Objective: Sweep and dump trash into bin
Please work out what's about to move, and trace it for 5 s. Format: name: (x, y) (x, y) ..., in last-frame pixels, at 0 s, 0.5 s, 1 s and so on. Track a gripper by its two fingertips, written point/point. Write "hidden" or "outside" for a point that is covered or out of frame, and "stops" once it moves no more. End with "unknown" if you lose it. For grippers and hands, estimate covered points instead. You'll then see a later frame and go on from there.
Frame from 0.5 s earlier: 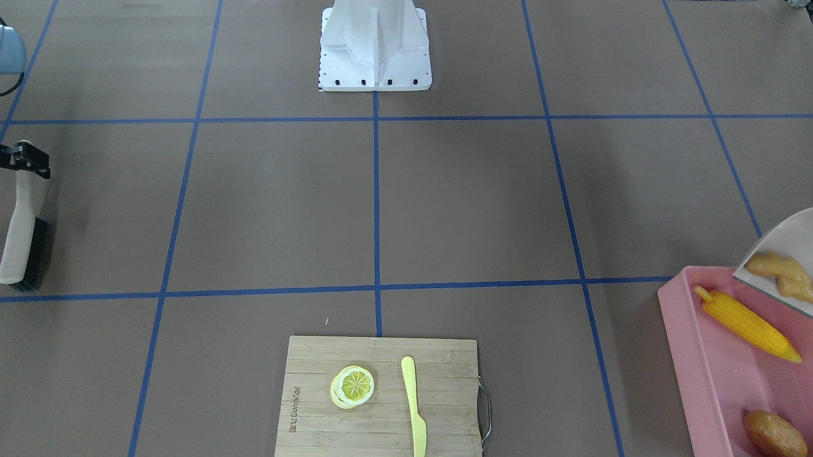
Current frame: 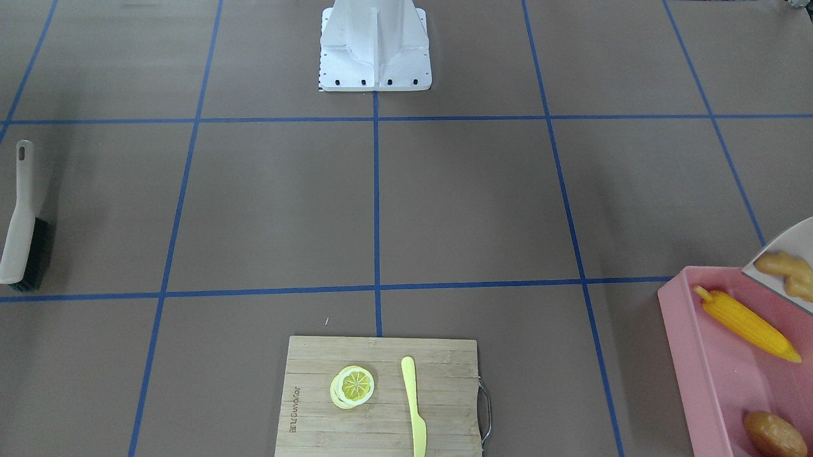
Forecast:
white plastic dustpan: (800, 261) (801, 276) (802, 290) (769, 294) (649, 276) (557, 256) (512, 233) (468, 211) (451, 200) (448, 196) (447, 194)
tan ginger root: (788, 273) (762, 308) (737, 344) (719, 370) stops
robot's left gripper: outside outside outside outside outside/(812, 251) (601, 242)/(598, 225) (520, 208)/(520, 194) (519, 201)/(517, 187) (514, 195)/(512, 182) (507, 193)/(505, 174) (515, 191)/(510, 156)

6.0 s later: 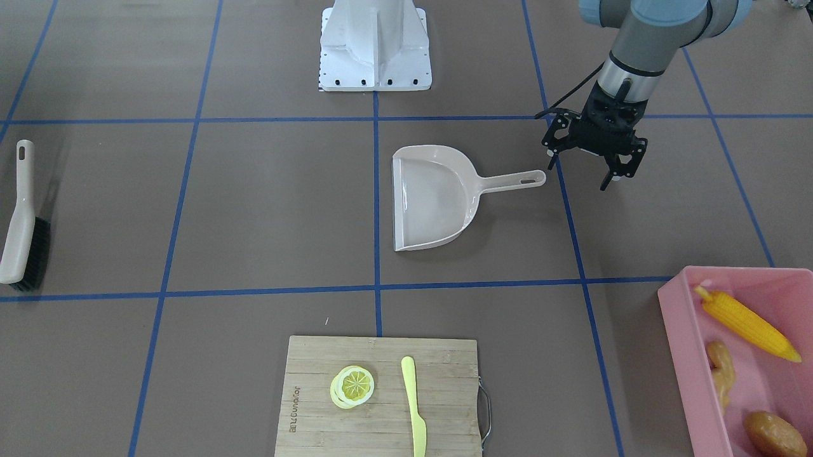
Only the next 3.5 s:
robot's left gripper: (599, 189)/(552, 170) (638, 184)/(589, 182) (757, 167)/(709, 173) outside/(807, 151) outside outside outside outside

